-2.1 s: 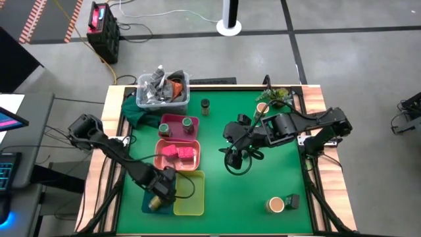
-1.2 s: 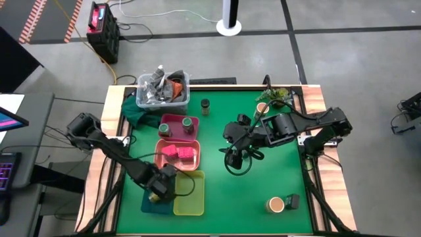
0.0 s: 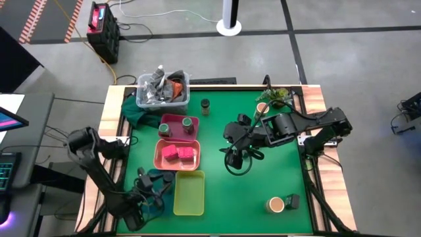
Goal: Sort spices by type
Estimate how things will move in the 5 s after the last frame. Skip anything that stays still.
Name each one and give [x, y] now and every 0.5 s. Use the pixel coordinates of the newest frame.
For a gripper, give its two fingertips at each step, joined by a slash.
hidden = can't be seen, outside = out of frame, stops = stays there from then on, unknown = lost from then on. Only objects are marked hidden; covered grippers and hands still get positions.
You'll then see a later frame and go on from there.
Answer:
robot's left gripper: [166, 174]/[171, 182] [168, 171]/[173, 179] [169, 170]/[174, 178] [168, 169]/[174, 178] [166, 170]/[172, 179] [160, 158]/[166, 168] [154, 137]/[158, 144] [147, 133]/[148, 141] [148, 135]/[149, 143] stops
robot's right gripper: [220, 151]/[224, 136] [223, 152]/[227, 136] [225, 153]/[228, 138] [224, 155]/[227, 140] [224, 155]/[227, 140] [220, 146]/[226, 132] [195, 121]/[203, 110] [194, 107]/[204, 96] [197, 104]/[207, 93] [199, 109]/[208, 98] [203, 112]/[208, 106]

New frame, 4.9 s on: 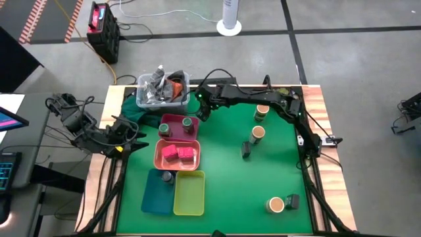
black-lidded jar of brown spice: hidden hidden [193, 156] [197, 163] [198, 164] [199, 164] [199, 164] [197, 164] [193, 163] [186, 164] [168, 175]
robot's left gripper: [147, 136]/[149, 144] [151, 134]/[155, 143] [170, 142]/[172, 157] [188, 151]/[191, 167] [199, 156]/[202, 172] [199, 157]/[202, 171] [199, 158]/[202, 172] [200, 159]/[202, 172] [200, 161]/[201, 169] [189, 158]/[191, 166] [165, 173]/[167, 182]
robot's right gripper: [202, 110]/[207, 104] [209, 118]/[214, 110] [196, 154]/[196, 143] [198, 164]/[198, 152] [202, 169]/[201, 157] [203, 172]/[202, 160] [202, 173]/[201, 161] [200, 173]/[199, 161] [201, 174]/[200, 158] [216, 166]/[217, 146] [222, 164]/[224, 145]

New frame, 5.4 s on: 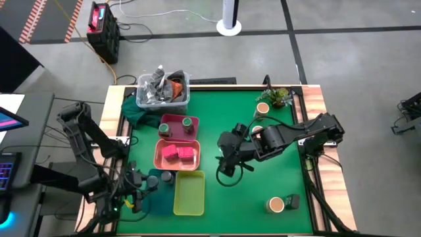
black-lidded jar of brown spice: [153, 183] [149, 182] [150, 176] [152, 174] [154, 175] [157, 174] stops
robot's left gripper: [155, 179]/[157, 188] [151, 180]/[151, 188] [153, 172]/[154, 179] [153, 169]/[155, 177] [156, 174]/[157, 182] [159, 170]/[161, 180] [159, 171]/[162, 182] [158, 174]/[160, 185] [156, 172]/[160, 184] [152, 170]/[155, 185] [158, 167]/[157, 180]
robot's right gripper: [216, 159]/[223, 141] [199, 154]/[212, 143] [195, 155]/[209, 145] [195, 149]/[209, 141] [195, 151]/[209, 142] [195, 154]/[209, 144] [196, 155]/[209, 145] [197, 160]/[209, 148] [197, 161]/[209, 148] [202, 163]/[214, 150] [228, 163]/[242, 155]

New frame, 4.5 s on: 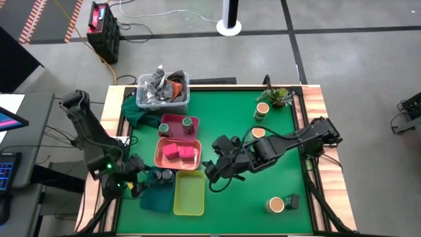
small black spice tin: hidden hidden hidden hidden hidden hidden [193, 181] [184, 196] hidden hidden hidden
robot's left gripper: [152, 170]/[155, 185] [158, 167]/[157, 180] [161, 161]/[161, 176] [161, 158]/[162, 172] [161, 155]/[163, 169] [160, 156]/[162, 171] [159, 153]/[161, 167] [157, 156]/[157, 170] stops
robot's right gripper: [202, 163]/[214, 150] [228, 163]/[242, 155] [239, 157]/[253, 151] [237, 152]/[249, 147] [236, 157]/[242, 153] [222, 171]/[227, 166] [197, 181]/[201, 175] [183, 196]/[187, 189] [192, 208]/[194, 200] [191, 205]/[193, 197] [190, 203]/[192, 193]

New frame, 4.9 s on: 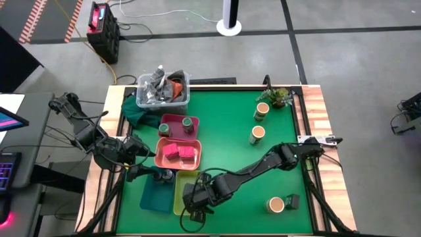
robot's left gripper: [155, 156]/[156, 170] [156, 153]/[157, 168] [155, 154]/[157, 168] [155, 154]/[157, 168] [155, 155]/[156, 169] [157, 163]/[148, 178] [152, 161]/[135, 176] [153, 160]/[137, 175] [162, 162]/[152, 177] [158, 169]/[146, 184] [155, 153]/[145, 167]
robot's right gripper: [191, 203]/[193, 194] [187, 202]/[190, 188] [216, 186]/[222, 173] [228, 197]/[237, 184] [232, 203]/[241, 190] [235, 194]/[244, 181] [239, 173]/[248, 161] [238, 171]/[247, 159] [223, 147]/[233, 136] [229, 170]/[238, 158] [242, 193]/[252, 182]

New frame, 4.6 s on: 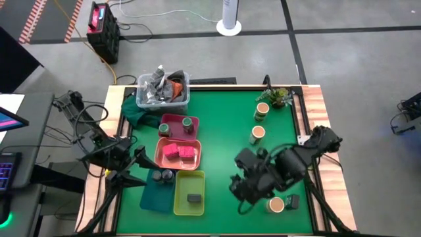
robot's left gripper: [158, 168]/[146, 183] [153, 152]/[143, 165] [153, 151]/[144, 164] [152, 153]/[143, 166] [152, 153]/[143, 165] [152, 153]/[143, 165] stops
robot's right gripper: [231, 176]/[241, 165] [244, 196]/[254, 186] [255, 210]/[267, 200] [253, 211]/[264, 202] [249, 207]/[260, 197] [247, 207]/[258, 197] [255, 208]/[265, 197] [207, 202]/[214, 189] [192, 206]/[193, 191] [192, 208]/[192, 194] [192, 203]/[192, 189]

